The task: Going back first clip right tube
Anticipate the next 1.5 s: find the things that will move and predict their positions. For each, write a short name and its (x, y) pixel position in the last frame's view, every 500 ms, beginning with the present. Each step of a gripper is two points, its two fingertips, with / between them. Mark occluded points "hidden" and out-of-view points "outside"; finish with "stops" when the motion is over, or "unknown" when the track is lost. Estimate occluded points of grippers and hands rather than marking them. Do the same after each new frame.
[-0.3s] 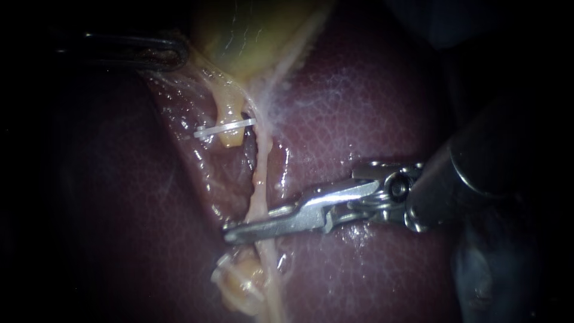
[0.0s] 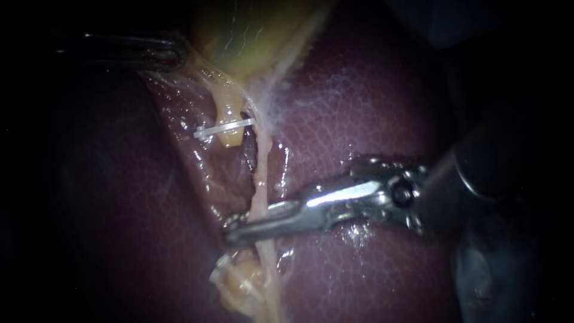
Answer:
white surgical clip: (257, 228) (304, 233) (269, 235) (282, 244)
yellow-green gallbladder: (254, 38) (250, 39) (250, 41) (263, 54)
thin pale pink tissue tube: (261, 193) (282, 190) (265, 196) (281, 205)
left gripper: (185, 57)/(182, 46) (182, 58)/(179, 48) (180, 59)/(178, 48) (209, 79)/(206, 68)
right gripper: (228, 239)/(230, 220) (281, 254)/(283, 198) (340, 218)/(338, 153) (349, 216)/(344, 152)

